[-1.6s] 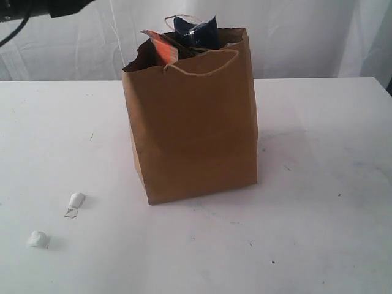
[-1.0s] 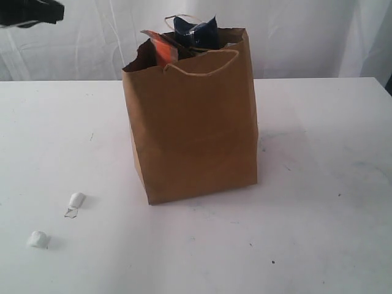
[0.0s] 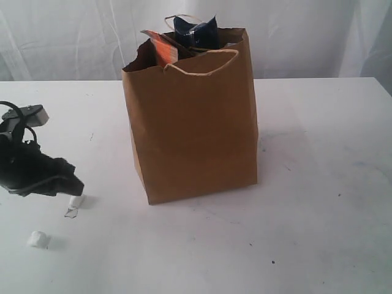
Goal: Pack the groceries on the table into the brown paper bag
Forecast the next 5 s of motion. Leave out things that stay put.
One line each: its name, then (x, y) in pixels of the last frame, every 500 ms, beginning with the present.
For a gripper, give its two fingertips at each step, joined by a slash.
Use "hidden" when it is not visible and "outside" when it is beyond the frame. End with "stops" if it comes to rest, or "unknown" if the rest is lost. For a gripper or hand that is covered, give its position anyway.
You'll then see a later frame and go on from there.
white marshmallow: (77, 200) (77, 200) (77, 200) (77, 200) (77, 200) (77, 201) hidden hidden (68, 22) (58, 36) hidden
robot's left gripper: (55, 155)/(84, 154) (54, 148)/(87, 144) (63, 140)/(96, 141) (77, 158)/(94, 161) (74, 155)/(90, 160) (81, 162)/(85, 163) (40, 51)/(45, 51) outside outside outside outside

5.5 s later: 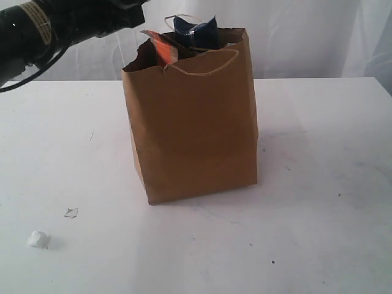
robot's left gripper: outside outside outside outside outside (72, 120)/(74, 120) (64, 193)/(66, 193) (72, 200)/(74, 200) (73, 161)/(75, 162) (24, 202)/(27, 202) (32, 170)/(64, 175)

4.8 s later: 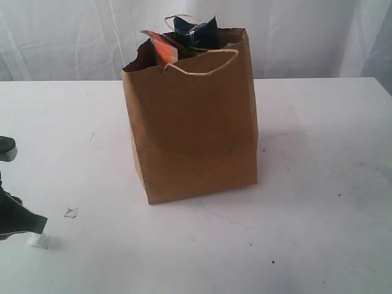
white marshmallow: (37, 239) (37, 239) hidden hidden (35, 237) hidden hidden hidden (27, 196) (43, 114) (39, 74)
robot's left gripper: (31, 174)/(48, 176) (37, 180)/(70, 184) (44, 186)/(75, 192) (58, 189)/(61, 189) (54, 178)/(56, 179) (45, 163)/(72, 169) (51, 184)/(80, 192) (61, 190)/(70, 192) (41, 149)/(51, 150) (18, 52)/(27, 51) outside/(7, 6)

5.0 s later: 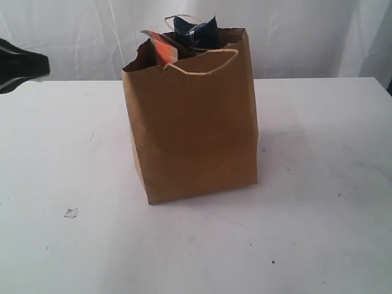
robot's left gripper: outside/(7, 6) outside outside outside (160, 15)/(183, 11) (119, 3)/(125, 4) outside outside outside outside outside

